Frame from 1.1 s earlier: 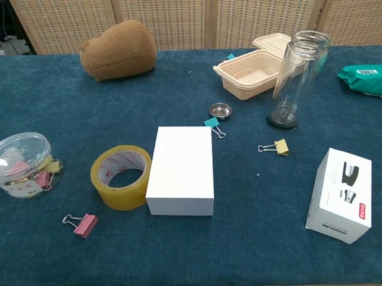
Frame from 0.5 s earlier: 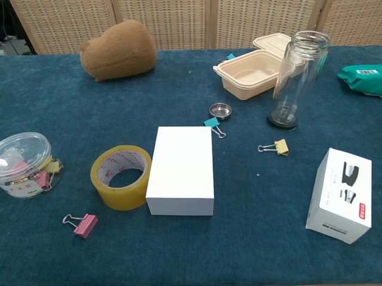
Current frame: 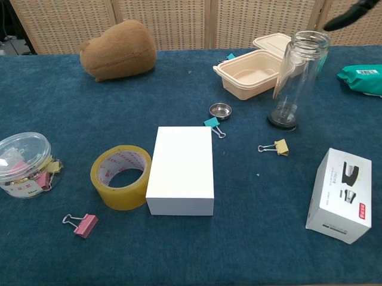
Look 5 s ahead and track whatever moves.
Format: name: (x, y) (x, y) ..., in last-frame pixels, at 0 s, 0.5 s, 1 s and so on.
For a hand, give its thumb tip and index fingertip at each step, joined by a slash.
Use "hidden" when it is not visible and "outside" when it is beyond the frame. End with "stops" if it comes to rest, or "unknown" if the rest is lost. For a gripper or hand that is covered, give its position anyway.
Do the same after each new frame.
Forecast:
small metal tea strainer: (220, 111) (220, 111) (220, 111) (220, 111) (220, 111) (219, 111) (220, 111) (214, 104) (209, 71) (237, 27) (288, 18)
right robot hand: (325, 29)/(319, 0) (226, 62)/(211, 27) (215, 98)/(205, 80) (216, 108)/(207, 95) (217, 110)/(210, 100) (217, 110)/(213, 103) (219, 106)/(218, 104) (215, 97)/(214, 96) (211, 63)/(210, 62) (238, 16)/(238, 15) (290, 6)/(289, 4)

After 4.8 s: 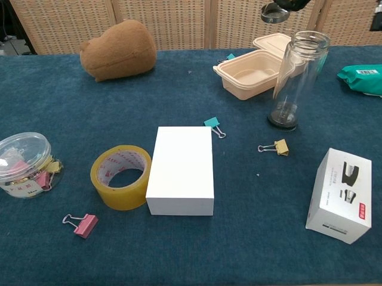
small metal tea strainer: (275, 13) (307, 25) (314, 33) (311, 40) (306, 40) (309, 41) stops
right robot hand: (276, 1)/(276, 0) (310, 13)/(309, 10) (318, 22)/(318, 20) (316, 31)/(315, 29) (317, 29)/(303, 31) (319, 15)/(298, 16) (329, 14)/(301, 11) (337, 30)/(306, 25) (341, 41)/(312, 39) (344, 45)/(321, 45) (341, 42)/(318, 44)

